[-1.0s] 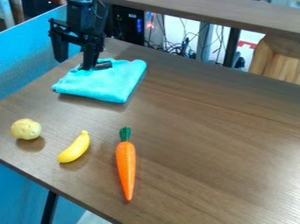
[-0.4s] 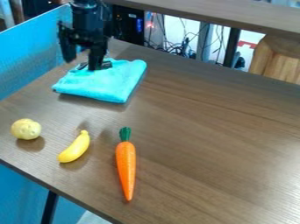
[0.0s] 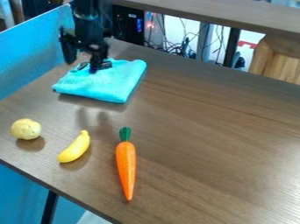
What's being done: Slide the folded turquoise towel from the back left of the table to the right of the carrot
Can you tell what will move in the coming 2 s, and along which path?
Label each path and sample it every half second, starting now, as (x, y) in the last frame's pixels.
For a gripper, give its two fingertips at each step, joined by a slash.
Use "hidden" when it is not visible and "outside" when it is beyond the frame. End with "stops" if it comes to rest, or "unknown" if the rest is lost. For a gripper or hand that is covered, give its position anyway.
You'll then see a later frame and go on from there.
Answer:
folded turquoise towel: (103, 80) (103, 81) (102, 82) (135, 101) (193, 125)
black robot gripper: (70, 63)/(93, 72) (79, 72)/(100, 78) (78, 86)/(99, 91) (108, 99)/(128, 106) (175, 116)/(196, 126)

